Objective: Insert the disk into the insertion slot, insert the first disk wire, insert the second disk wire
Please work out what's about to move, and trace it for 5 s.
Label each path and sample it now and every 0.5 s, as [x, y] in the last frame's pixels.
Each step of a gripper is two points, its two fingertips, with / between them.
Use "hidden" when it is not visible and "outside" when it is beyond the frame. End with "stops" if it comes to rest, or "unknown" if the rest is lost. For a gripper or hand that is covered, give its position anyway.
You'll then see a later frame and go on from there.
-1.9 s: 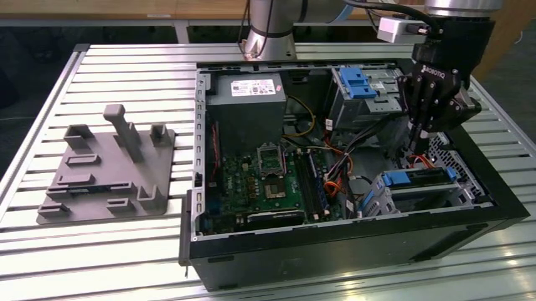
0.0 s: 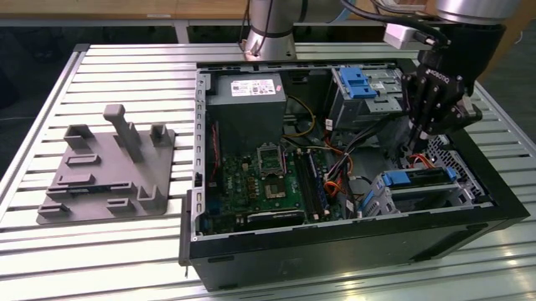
black SATA cable connector: [414, 153] [414, 155] [416, 158] [415, 159] [413, 158] [413, 159] [413, 159] [413, 160] [414, 163] [415, 166] [416, 167]
gripper: [412, 149]/[414, 151] [414, 153]/[416, 154] [416, 157]/[418, 159] [415, 157]/[417, 159] [413, 155]/[414, 157] [412, 155]/[414, 157] [413, 156]/[415, 158] [414, 157]/[415, 159] [415, 160]/[417, 162] [418, 165]/[419, 167] [418, 165]/[420, 168]

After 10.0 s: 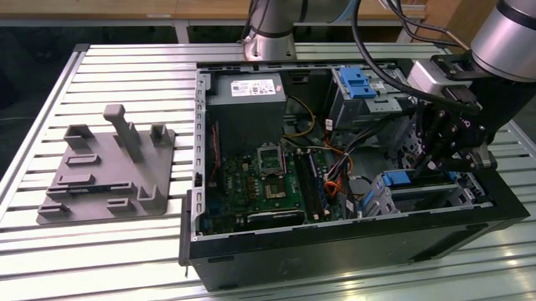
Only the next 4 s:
gripper: [419, 172]/[420, 174] [419, 172]/[421, 175] [419, 174]/[421, 176] [420, 175]/[422, 178] [419, 168]/[427, 180] [423, 156]/[437, 177] [431, 146]/[446, 167] [442, 142]/[450, 152] [447, 146]/[447, 147]

